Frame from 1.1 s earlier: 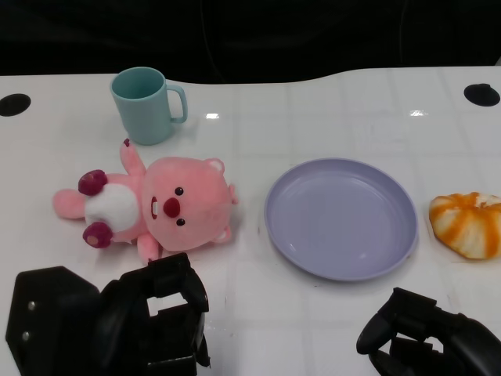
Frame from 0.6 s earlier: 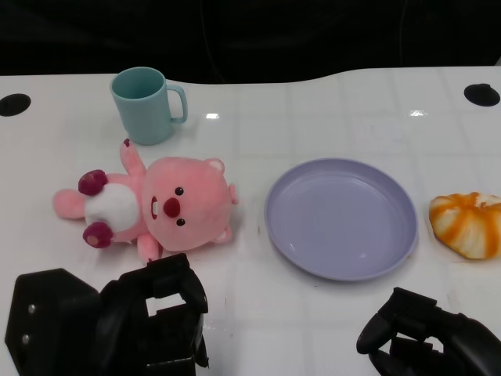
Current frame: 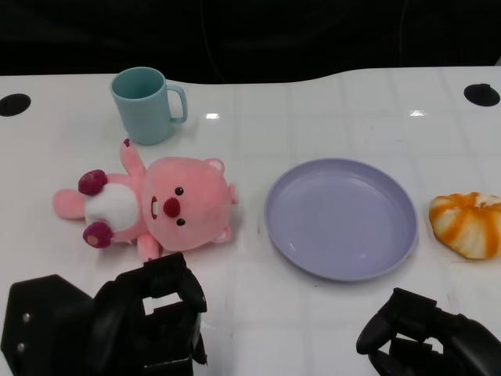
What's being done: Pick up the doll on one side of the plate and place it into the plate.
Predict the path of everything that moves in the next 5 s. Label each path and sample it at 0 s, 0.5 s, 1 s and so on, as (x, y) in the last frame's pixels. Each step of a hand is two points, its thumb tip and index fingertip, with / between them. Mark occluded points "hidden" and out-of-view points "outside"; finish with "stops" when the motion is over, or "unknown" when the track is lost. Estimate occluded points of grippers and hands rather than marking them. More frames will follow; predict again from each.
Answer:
left robot hand: (198, 316)/(204, 310) (204, 287)/(217, 247) (202, 270)/(199, 182) (176, 249)/(175, 140) (155, 238)/(162, 140) (138, 233)/(147, 153) (135, 229)/(145, 160) (139, 228)/(146, 170) (141, 230)/(146, 175) (142, 232)/(147, 179) (143, 237)/(152, 176)
right robot hand: (371, 353)/(361, 351) (370, 354)/(360, 352) (369, 358)/(359, 356) (371, 361)/(360, 359) (372, 366)/(362, 364) (372, 368)/(361, 365) (367, 365)/(357, 363) (368, 366)/(358, 363) (368, 371)/(358, 369) (374, 371)/(365, 369) (378, 366)/(369, 363)

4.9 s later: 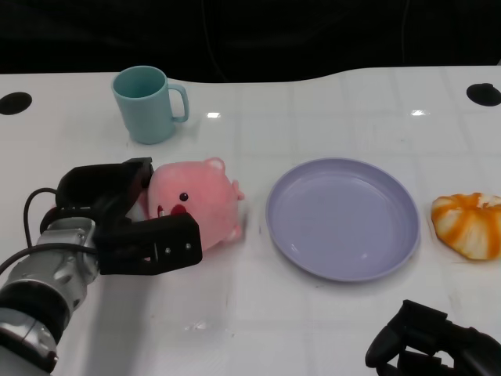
pink plush doll: (159, 208) (164, 210) (182, 186) (236, 165) (287, 168) (316, 177) (320, 196) (318, 186) (316, 177) stops
left robot hand: (142, 237)/(150, 177) (146, 238)/(157, 174) (166, 215)/(176, 146) (219, 194)/(232, 122) (269, 195)/(282, 125) (299, 202)/(313, 132) (308, 213)/(328, 136) (303, 210)/(321, 119) (298, 207)/(313, 101) (275, 222)/(286, 121) (236, 222)/(261, 174)
right robot hand: (379, 367)/(369, 364) (374, 363)/(365, 360) (373, 363)/(363, 360) (369, 363)/(359, 360) (360, 366)/(350, 364) (357, 369)/(347, 367) (355, 369)/(346, 367) (359, 366)/(349, 364) (362, 364)/(352, 361) (364, 358)/(354, 355) (364, 354)/(354, 351)

